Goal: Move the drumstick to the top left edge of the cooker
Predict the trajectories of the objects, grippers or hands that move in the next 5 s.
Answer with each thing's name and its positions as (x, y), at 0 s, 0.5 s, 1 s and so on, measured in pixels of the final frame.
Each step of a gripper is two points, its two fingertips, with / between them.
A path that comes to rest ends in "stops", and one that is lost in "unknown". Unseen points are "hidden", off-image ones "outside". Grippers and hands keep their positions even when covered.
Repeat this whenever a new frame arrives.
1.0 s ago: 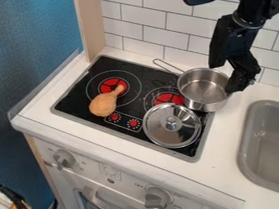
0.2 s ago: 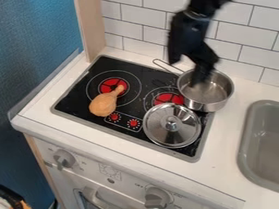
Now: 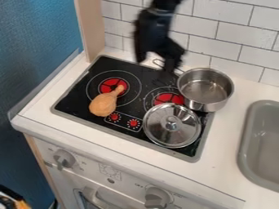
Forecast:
toy chicken drumstick: (105, 102) (105, 102) (105, 103) (106, 103) (104, 94) (98, 70) (101, 53) (109, 55) (112, 62) (113, 66) (113, 66)
black robot gripper: (160, 80)/(170, 80) (117, 87)/(139, 93) (100, 93)/(124, 107) (110, 93)/(122, 101) (112, 88)/(120, 93) (112, 76)/(116, 71) (117, 65)/(122, 56) (123, 64)/(129, 57) (124, 71)/(129, 64) (125, 71)/(131, 62) (125, 63)/(134, 51)

